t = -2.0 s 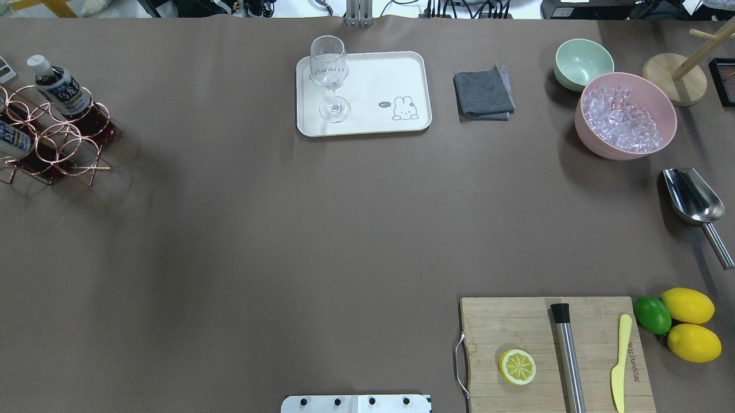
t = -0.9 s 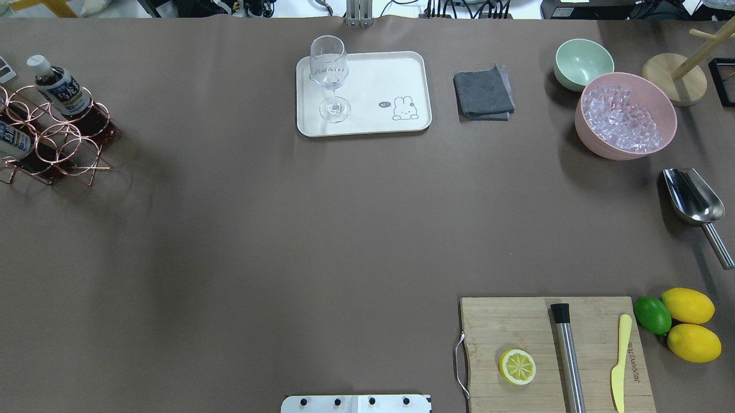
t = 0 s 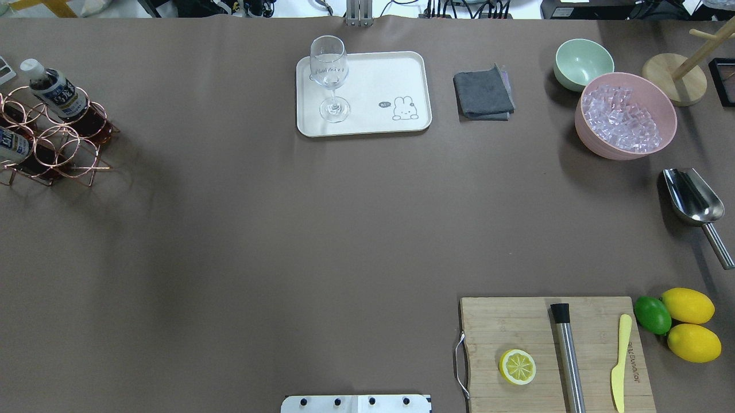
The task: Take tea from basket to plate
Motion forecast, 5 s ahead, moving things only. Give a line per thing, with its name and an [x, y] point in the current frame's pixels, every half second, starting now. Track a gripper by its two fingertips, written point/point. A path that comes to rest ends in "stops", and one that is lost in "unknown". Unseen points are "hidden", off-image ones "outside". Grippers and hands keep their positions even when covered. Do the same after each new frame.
copper wire basket: [42, 133] [49, 135] [55, 137] [73, 139] [111, 139] [150, 140] [184, 154] [225, 171] [279, 187] [315, 196] [331, 218]
tea bottle with white cap: [65, 101] [78, 103] [90, 104] [112, 106] [154, 106] [197, 106] [235, 121] [277, 138] [326, 150] [359, 159] [376, 180]
tea bottle with white cap: [15, 147] [22, 146] [30, 146] [49, 147] [94, 149] [138, 152] [176, 166] [220, 183] [276, 200] [314, 211] [329, 233]
tea bottle with white cap: [1, 109] [4, 109] [7, 108] [22, 108] [62, 108] [102, 109] [136, 122] [177, 140] [228, 162] [262, 169] [277, 194]
robot's left gripper: outside outside outside outside [22, 51]/[21, 64] [70, 62]/[69, 75] [128, 76]/[127, 89] [183, 90]/[183, 104] [245, 118]/[247, 131] [293, 134]/[295, 148] [314, 148]/[317, 162]

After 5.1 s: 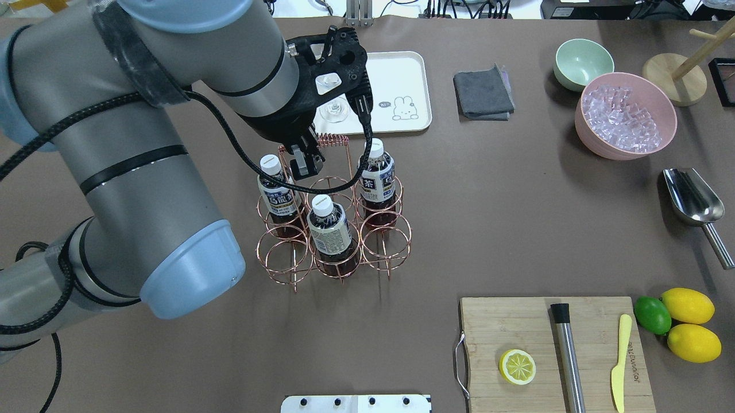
tea bottle with white cap: [378, 184] [384, 174] [387, 180] [385, 183] [381, 185] [382, 186] [382, 188] [382, 185] [383, 186] [383, 199] [381, 203]
tea bottle with white cap: [331, 236] [340, 227] [343, 233] [342, 238] [339, 240] [338, 239] [337, 240] [338, 239] [339, 239] [330, 247] [326, 251]
robot's left gripper: [315, 150]/[318, 163] [321, 162]/[324, 176] stops
robot's right gripper: outside outside outside [732, 109]/outside [588, 92]/[632, 89] [518, 87]/[552, 77] [458, 48]/[492, 39] [390, 81]/[426, 69] [358, 107]/[395, 96] [340, 150]/[378, 138] [350, 159]/[387, 146]

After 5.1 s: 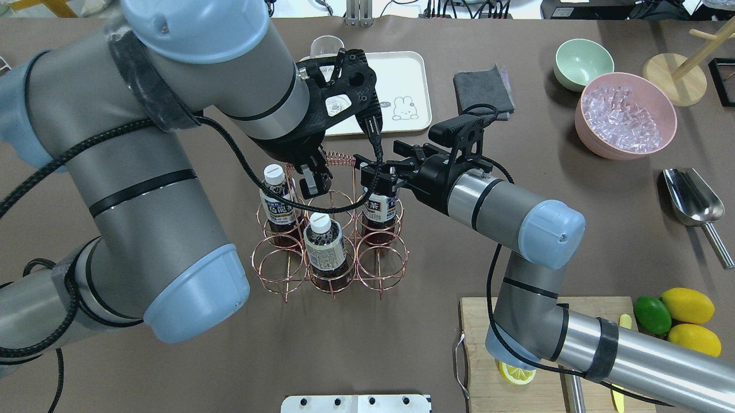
tea bottle with white cap: [380, 203] [379, 202] [379, 200] [379, 200] [381, 197] [382, 199] [382, 202] [383, 206] [387, 203] [398, 185] [420, 161]
robot's right gripper: [352, 160]/[389, 146] [359, 162]/[396, 148] [358, 162]/[394, 149] [357, 161]/[387, 150] [359, 158]/[379, 151] [360, 155]/[374, 150] [359, 157]/[373, 152] [376, 171]/[391, 164] [384, 174]/[398, 167] [401, 148]/[415, 141] [420, 115]/[434, 109]

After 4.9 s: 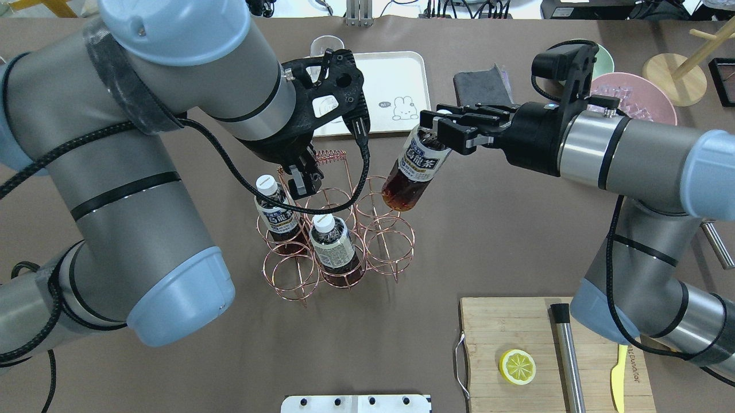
copper wire basket: [338, 231] [338, 214] [332, 195] [314, 177] [240, 149] [164, 119] [111, 117] [70, 118] [51, 133] [35, 137] [31, 150]
tea bottle with white cap: [417, 165] [440, 135] [464, 110] [446, 85] [418, 60] [402, 60] [396, 69] stops
tea bottle with white cap: [335, 250] [333, 235] [327, 213] [307, 194] [233, 161] [151, 128] [93, 126] [44, 130] [23, 148] [10, 150] [4, 162]
tea bottle with white cap: [279, 213] [281, 194] [272, 178] [260, 156] [183, 123] [103, 89] [49, 81] [8, 90] [2, 117] [0, 125] [0, 137]
robot's left gripper: [314, 167]/[317, 181] [310, 159]/[313, 173] [299, 145]/[302, 158] [263, 110]/[265, 124] [184, 71]/[186, 84] [89, 39]/[90, 53] [5, 26]/[5, 40] outside outside outside outside
robot's right gripper: [417, 120]/[431, 114] [445, 83]/[459, 78] [465, 64]/[479, 58] [437, 39]/[451, 33] [406, 15]/[421, 10] [388, 15]/[402, 10] [380, 30]/[394, 24] [379, 33]/[393, 28] [379, 35]/[393, 29] [369, 37]/[406, 23] [393, 40]/[432, 25]

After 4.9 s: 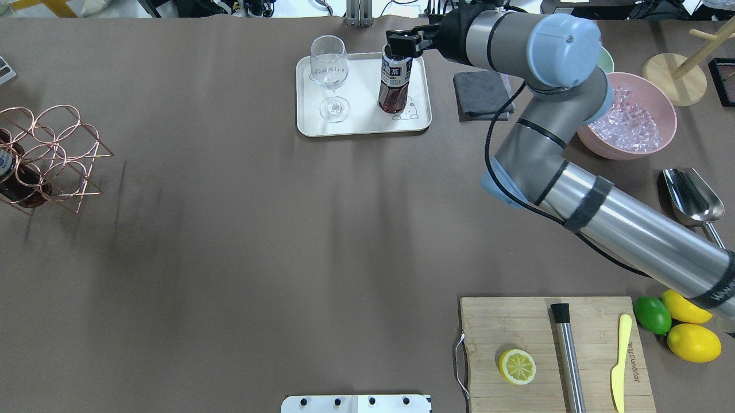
copper wire basket: [30, 151] [37, 141] [31, 146] [39, 142] stops
tea bottle with white cap: [3, 164] [11, 150] [4, 154] [14, 151] stops
tea bottle with white cap: [0, 140] [2, 116] [0, 125] [4, 116] stops
robot's right gripper: [385, 37]/[423, 22] [476, 70]/[519, 56] [625, 128]/[669, 119] outside outside outside outside outside outside stops

